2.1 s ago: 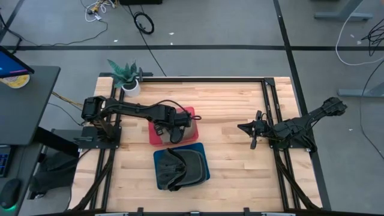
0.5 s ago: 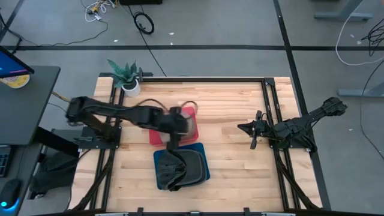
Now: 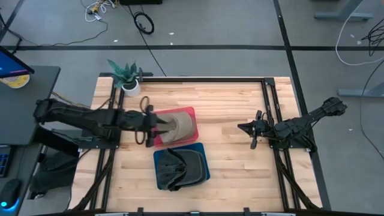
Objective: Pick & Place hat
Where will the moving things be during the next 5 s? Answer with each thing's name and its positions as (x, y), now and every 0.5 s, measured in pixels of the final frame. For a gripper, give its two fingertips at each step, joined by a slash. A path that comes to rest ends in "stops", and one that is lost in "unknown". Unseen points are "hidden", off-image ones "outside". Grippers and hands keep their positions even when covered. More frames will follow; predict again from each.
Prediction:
robot's left gripper: (168, 123)/(168, 131) (157, 117)/(158, 125) (148, 113)/(149, 121) (144, 114)/(145, 122) (146, 118)/(146, 127) (147, 122)/(147, 131) (150, 125)/(150, 133) stops

